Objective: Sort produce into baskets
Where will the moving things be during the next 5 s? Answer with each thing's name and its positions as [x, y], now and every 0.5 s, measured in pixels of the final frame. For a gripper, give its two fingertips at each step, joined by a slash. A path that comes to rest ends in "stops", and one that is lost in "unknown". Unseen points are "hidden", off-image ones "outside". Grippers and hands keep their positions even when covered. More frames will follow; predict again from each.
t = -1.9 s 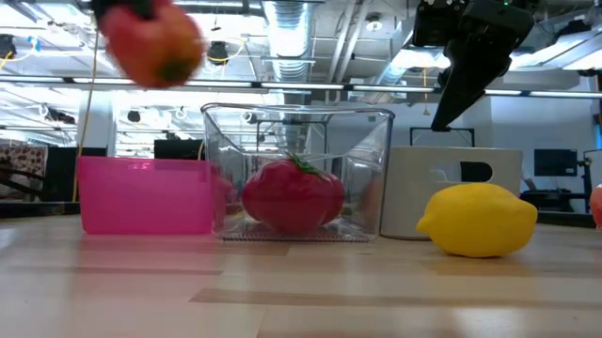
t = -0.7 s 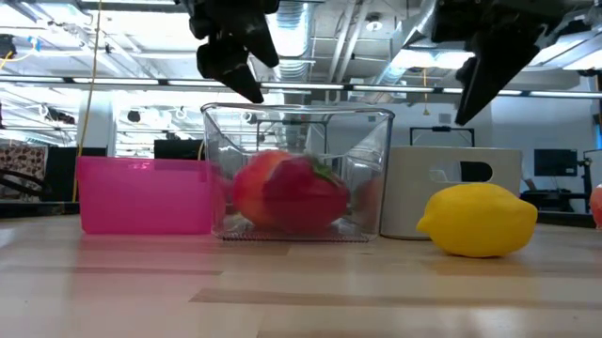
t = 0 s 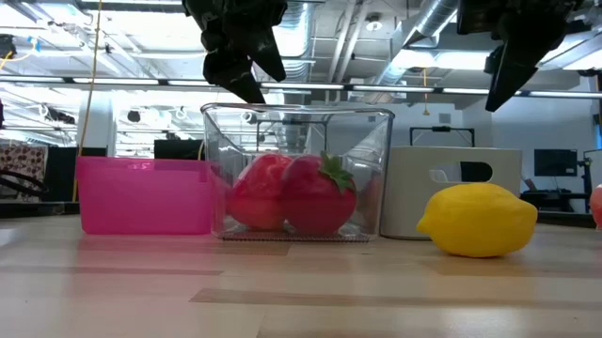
robot's right gripper: [497, 95]/[490, 110] [561, 113]/[541, 125] outside/[595, 120] outside outside outside outside outside outside outside outside/[594, 152]

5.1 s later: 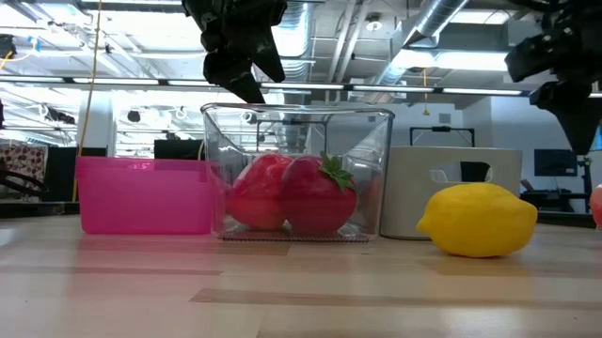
red apple with sticker: [600, 207] [600, 207] [600, 207] [600, 207] [598, 202] [581, 172] [515, 112] [397, 43] [332, 74] [325, 92] [328, 144]
robot's right gripper: outside/[585, 152] outside/[599, 166] outside outside outside/[595, 191] outside/[572, 169] [534, 70]/[508, 97] [411, 10]/[395, 50] [343, 44]/[337, 79] [335, 45]/[333, 81] [336, 39]/[333, 85]

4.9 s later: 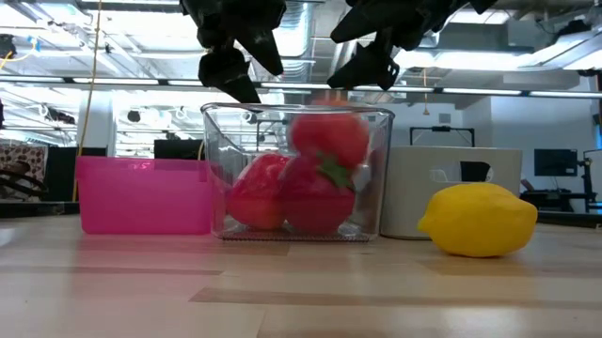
small orange: hidden hidden hidden hidden hidden hidden [2, 131] [100, 87] [169, 86] hidden hidden
robot's left gripper: [262, 109]/[279, 77] [187, 112]/[189, 90] [72, 103]/[63, 104] outside outside outside outside [115, 74]/[107, 50] [176, 104]/[187, 101] [175, 118]/[185, 113] [186, 116]/[195, 116]
robot's right gripper: [336, 40]/[333, 84] [335, 41]/[332, 87] [359, 9]/[348, 58] outside/[360, 44] outside/[370, 32] outside/[403, 34] outside/[452, 59] outside/[477, 61] outside/[479, 60] outside/[482, 59] [586, 79]/[504, 130]

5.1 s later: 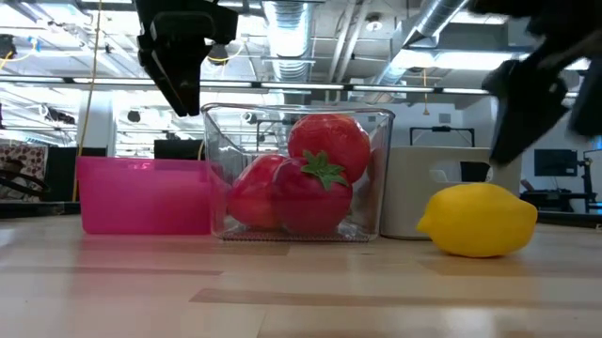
yellow lemon: [479, 220] [477, 220] [471, 162] [462, 65] [289, 11] [208, 37] [203, 58] [209, 73] [199, 144] hidden hidden
robot's left gripper: [185, 116]/[195, 116] [186, 116]/[194, 116] [188, 115]/[194, 116] [185, 69]/[191, 61] [180, 39]/[187, 28] [177, 33]/[185, 22] [177, 33]/[187, 22] [177, 33]/[187, 22] [177, 32]/[187, 22] [191, 25]/[202, 10] [231, 66]/[245, 57]
robot's right gripper: [575, 129]/[499, 159] [524, 245]/[482, 228] [508, 232]/[483, 225] [520, 105]/[489, 117] outside/[273, 8] [210, 31]/[221, 45] [207, 73]/[222, 87] [210, 75]/[225, 90] [205, 70]/[225, 91] [259, 46]/[271, 65] [346, 50]/[351, 67]

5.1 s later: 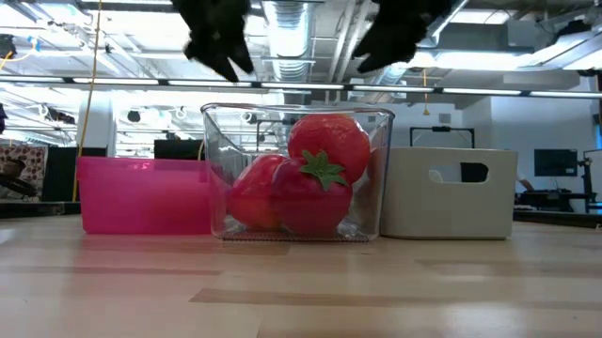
thin yellow produce piece: hidden hidden hidden hidden hidden hidden hidden [342, 120] [380, 97] hidden hidden
robot's left gripper: [237, 81]/[251, 74] [254, 160]/[262, 158] [255, 200]/[260, 202] [256, 208]/[260, 212] [254, 220]/[257, 223] [256, 214]/[256, 214] [258, 204]/[258, 204] [323, 130]/[324, 130] [370, 102]/[371, 101] [384, 108]/[387, 102] [352, 95]/[354, 88]
robot's right gripper: [355, 54]/[360, 71] [366, 73]/[370, 86] [366, 74]/[370, 88] [366, 75]/[370, 88] [366, 75]/[370, 88] [385, 58]/[387, 73] [414, 83]/[414, 95] [419, 102]/[419, 112] [419, 102]/[418, 111] [419, 101]/[418, 111] [412, 94]/[412, 105]

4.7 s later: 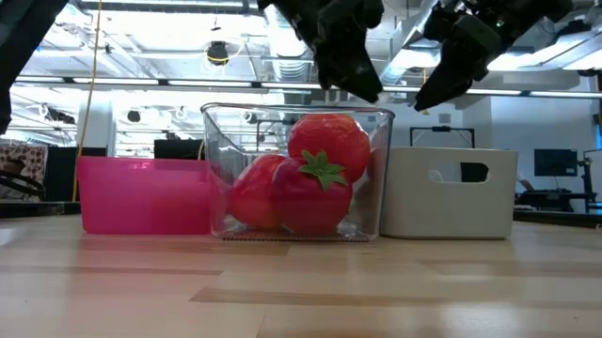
golden-yellow oval fruit: hidden hidden hidden hidden hidden hidden hidden hidden [292, 93] [245, 50] [227, 40]
robot's left gripper: [376, 100]/[379, 93] [339, 91]/[341, 83] [307, 90]/[310, 82] [285, 95]/[289, 87] [285, 96]/[290, 88] [285, 96]/[288, 89] [270, 74]/[272, 67] [226, 55]/[227, 46] [186, 67]/[182, 56] [164, 68]/[158, 57] [165, 81]/[159, 71]
robot's right gripper: [417, 99]/[416, 109] [412, 94]/[411, 104] [411, 90]/[405, 98] [394, 127]/[391, 124] [381, 179]/[375, 175] [383, 204]/[373, 203] [385, 207]/[379, 207] [358, 161]/[354, 160] [298, 100]/[298, 101] [252, 53]/[252, 60] [225, 53]/[229, 68]

